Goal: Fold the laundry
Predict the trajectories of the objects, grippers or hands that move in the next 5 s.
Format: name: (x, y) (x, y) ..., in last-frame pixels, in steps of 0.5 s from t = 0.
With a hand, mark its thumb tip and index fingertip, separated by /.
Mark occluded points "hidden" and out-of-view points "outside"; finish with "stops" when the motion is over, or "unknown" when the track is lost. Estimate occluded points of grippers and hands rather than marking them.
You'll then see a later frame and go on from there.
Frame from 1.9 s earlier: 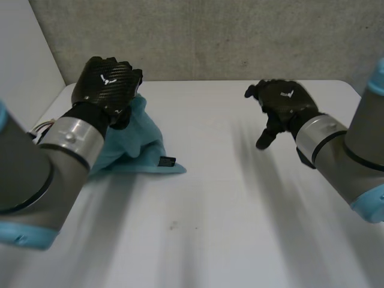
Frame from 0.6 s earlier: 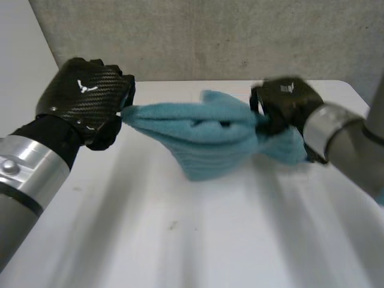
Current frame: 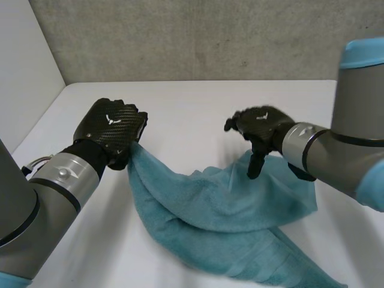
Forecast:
teal towel: (223, 217) (203, 130) (189, 98) (192, 143) (201, 167) (198, 167) (196, 160) (196, 154) (196, 96) (194, 42) (198, 118)
left hand: (130, 154)/(139, 138) (99, 59)/(107, 52) (95, 70)/(103, 57) (121, 171)/(136, 134) (128, 165)/(149, 125) (119, 158)/(137, 137) (78, 156)/(91, 134) (55, 141)/(64, 118) (41, 83)/(45, 65) (25, 42)/(28, 27) (42, 110)/(43, 95)
right hand: (251, 176)/(226, 129) (278, 66)/(265, 48) (292, 46)/(286, 40) (299, 130)/(294, 115) (310, 158)/(306, 144) (306, 168)/(300, 155) (322, 168)/(314, 152) (338, 151)/(328, 134) (352, 91)/(345, 75) (361, 53)/(357, 38) (347, 126)/(340, 110)

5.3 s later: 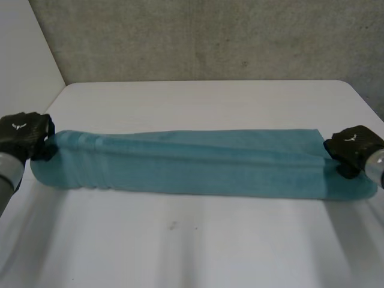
teal towel: (201, 164) (198, 154) (201, 153) (209, 154) (228, 157) (248, 160) (224, 161) (203, 162) (203, 162) (193, 159) (183, 161)
left hand: (53, 150)/(52, 135) (78, 144)/(79, 115) (82, 143)/(85, 94) (76, 146)/(78, 90) (82, 156)/(84, 102) (88, 167)/(89, 113) (88, 169)/(89, 116) (92, 168)/(94, 114) (126, 165)/(139, 115) (129, 160)/(144, 109) (138, 148)/(150, 95)
right hand: (338, 170)/(329, 154) (313, 142)/(302, 117) (324, 139)/(314, 99) (340, 140)/(334, 94) outside outside outside (173, 156)/(151, 122) (237, 171)/(223, 143) (217, 163)/(204, 142) (195, 146)/(180, 105)

